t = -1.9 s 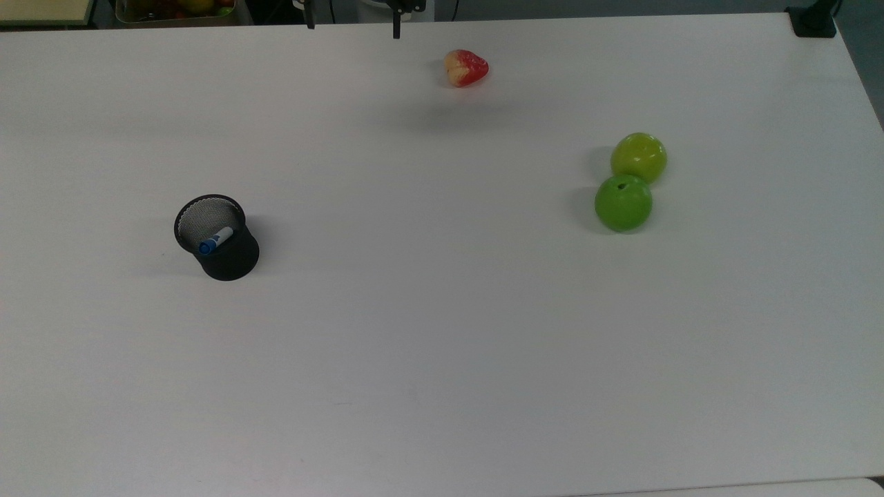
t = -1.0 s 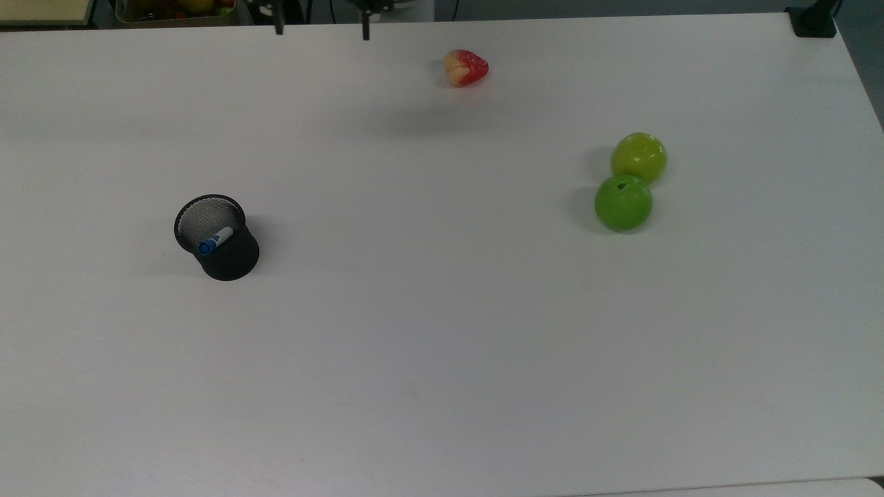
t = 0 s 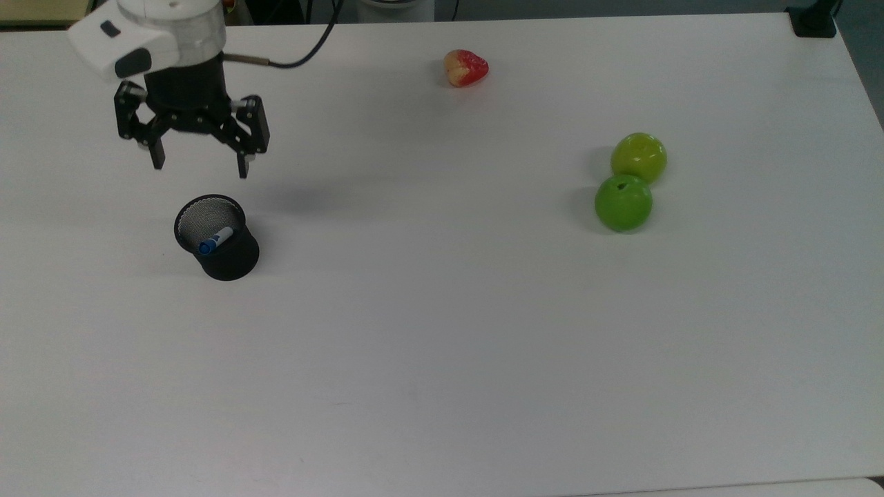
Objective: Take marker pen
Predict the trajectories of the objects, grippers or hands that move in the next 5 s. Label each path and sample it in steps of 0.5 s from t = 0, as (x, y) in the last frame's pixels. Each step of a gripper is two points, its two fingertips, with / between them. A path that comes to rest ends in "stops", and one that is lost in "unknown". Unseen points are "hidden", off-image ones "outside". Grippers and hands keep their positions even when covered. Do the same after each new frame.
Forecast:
blue and white marker pen: (222, 237) (222, 237) (222, 237) (221, 237) (216, 237) (213, 235) (197, 223) (173, 201) (189, 186) (276, 175) (362, 147)
gripper: (165, 165)/(242, 172) (166, 228)/(238, 236) (167, 247)/(230, 254) (185, 254)/(215, 258) (193, 256)/(207, 258) (193, 256)/(206, 258) (178, 240)/(193, 242) (138, 196)/(154, 199) (142, 189)/(158, 192) (263, 188)/(278, 190) (356, 164)/(370, 164)

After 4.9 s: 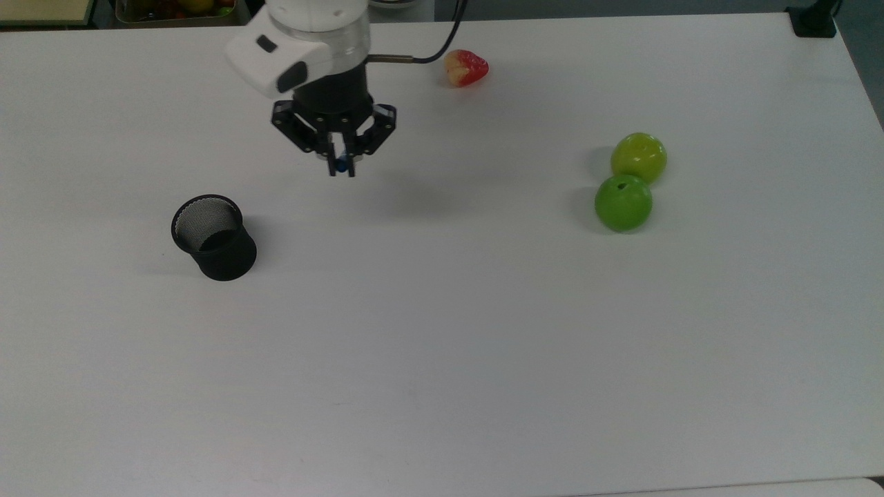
blue and white marker pen: (348, 153) (396, 131) (412, 135) (415, 150) (418, 166) (424, 174) (427, 176) (431, 184) stops
gripper: (334, 171)/(348, 171) (392, 149)/(405, 149) (408, 157)/(421, 156) (409, 176)/(422, 175) (411, 193)/(423, 193) (419, 198)/(431, 197) (417, 198)/(434, 197) (394, 196)/(452, 193) (392, 196)/(453, 192) (369, 143)/(436, 141) (301, 19)/(377, 22)

